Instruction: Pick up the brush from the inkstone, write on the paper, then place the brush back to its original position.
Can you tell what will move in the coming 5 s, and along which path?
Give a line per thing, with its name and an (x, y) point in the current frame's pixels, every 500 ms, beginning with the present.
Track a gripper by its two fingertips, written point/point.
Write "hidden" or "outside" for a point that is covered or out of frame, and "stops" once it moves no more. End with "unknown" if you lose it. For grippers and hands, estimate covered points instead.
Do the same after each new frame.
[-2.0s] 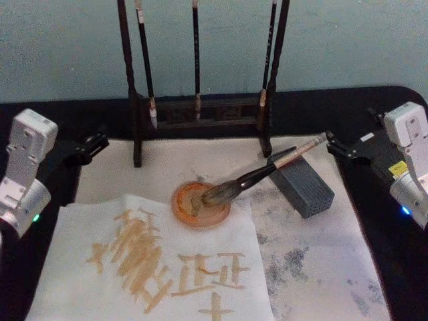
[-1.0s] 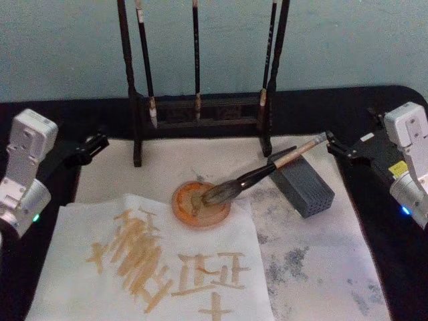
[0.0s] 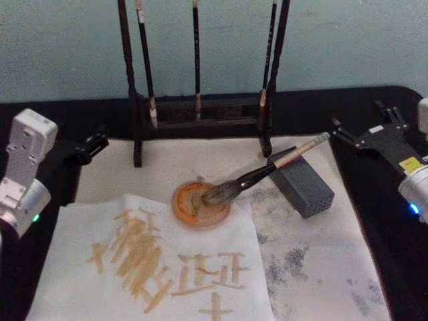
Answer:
large calligraphy brush: (260, 173) (260, 173) (260, 173) (260, 173) (260, 173) (260, 173) (259, 173) (258, 174) (259, 165) (236, 153) (215, 150)
robot's right gripper: (335, 123)/(376, 107) (360, 126)/(381, 141) (338, 135)/(349, 158) (319, 128)/(330, 150) (314, 124)/(324, 148) (313, 123)/(323, 145) (316, 128)/(321, 140) (318, 133)/(320, 138) (320, 117)/(322, 122) (298, 79)/(301, 82) (244, 76)/(249, 75)

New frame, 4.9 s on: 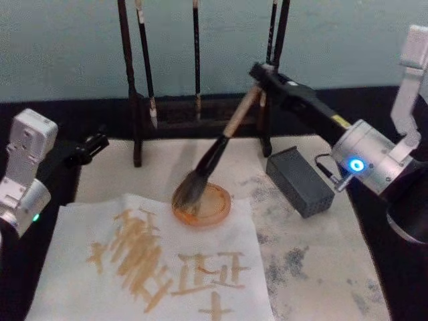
large calligraphy brush: (218, 144) (201, 172) (197, 193) (212, 200) (211, 201) (195, 202) (180, 203) (194, 208) (223, 199) (217, 173) (187, 192)
robot's right gripper: (256, 71)/(261, 71) (211, 104)/(217, 100) (204, 123)/(210, 119) (223, 135)/(229, 131) (244, 133)/(251, 128) (232, 106)/(239, 101) (191, 129)/(197, 124) (206, 142)/(212, 138) (236, 133)/(243, 129) (235, 105)/(242, 100) (197, 126)/(204, 122)

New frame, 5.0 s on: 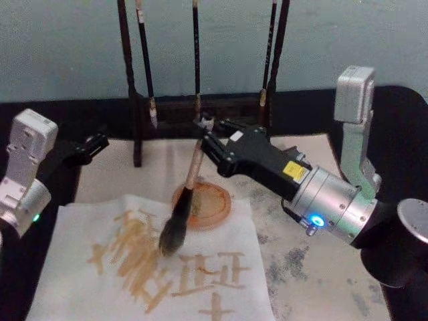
large calligraphy brush: (187, 192) (201, 203) (228, 191) (218, 171) (220, 166) (222, 161) (232, 153) (250, 149) (253, 160) (256, 169) (257, 171)
robot's right gripper: (197, 126)/(204, 122) (207, 141)/(214, 136) (234, 129)/(241, 123) (233, 107)/(240, 102) (227, 99)/(234, 95) (239, 92)/(245, 89) (283, 79)/(287, 80) (316, 88)/(317, 92) (322, 109)/(322, 115) (316, 125)/(317, 131) (315, 127)/(317, 132)

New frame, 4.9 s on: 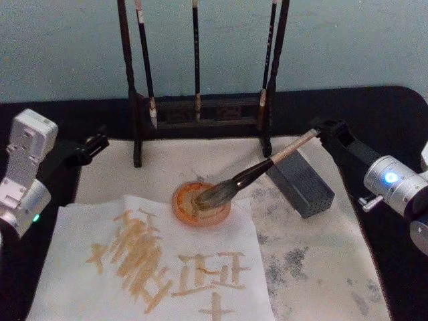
robot's right gripper: (315, 126)/(317, 132) (313, 128)/(315, 134) (313, 131)/(315, 137) (315, 132)/(317, 138) (315, 133)/(317, 139) (315, 134)/(317, 140) (313, 130)/(317, 142) (311, 122)/(319, 150) (311, 124)/(320, 154) (325, 130)/(342, 155) (311, 108)/(353, 107)

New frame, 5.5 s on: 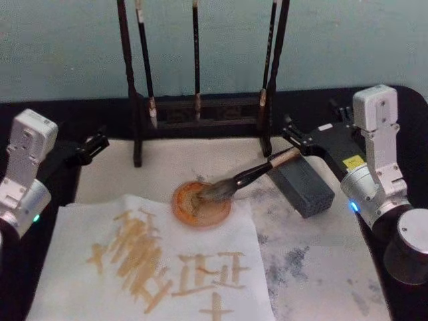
robot's right gripper: (287, 121)/(330, 107) (280, 124)/(320, 108) stops

